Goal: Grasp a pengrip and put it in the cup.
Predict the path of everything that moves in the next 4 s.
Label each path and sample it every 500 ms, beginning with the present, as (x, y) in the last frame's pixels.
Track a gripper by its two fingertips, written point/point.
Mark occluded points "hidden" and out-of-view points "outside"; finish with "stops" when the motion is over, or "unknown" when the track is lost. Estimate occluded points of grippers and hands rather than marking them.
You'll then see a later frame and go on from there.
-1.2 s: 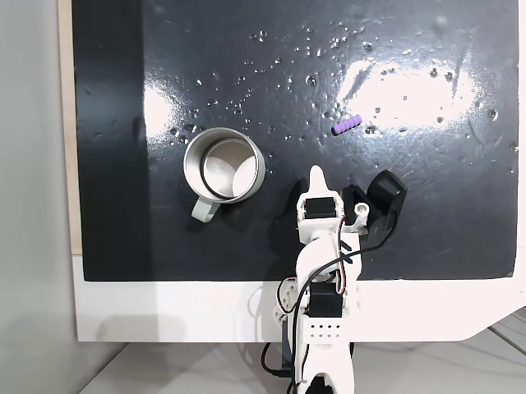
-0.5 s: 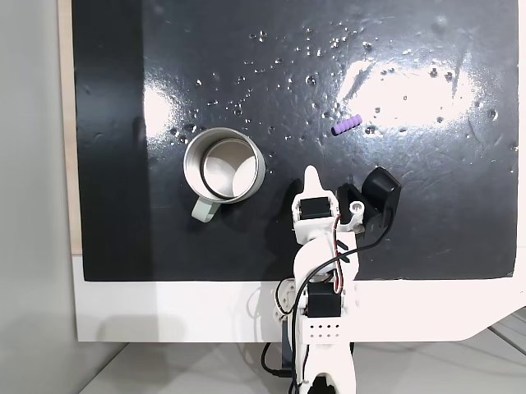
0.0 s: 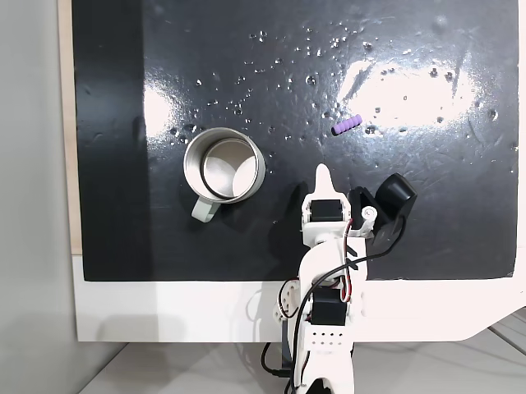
gripper: (329, 168)/(329, 168) (330, 164)/(330, 164) (340, 143)/(340, 140) (341, 137)/(338, 123) (354, 130)/(351, 112) (350, 139)/(347, 124) (351, 139)/(351, 138) (282, 142)/(282, 141) (225, 163)/(225, 162)

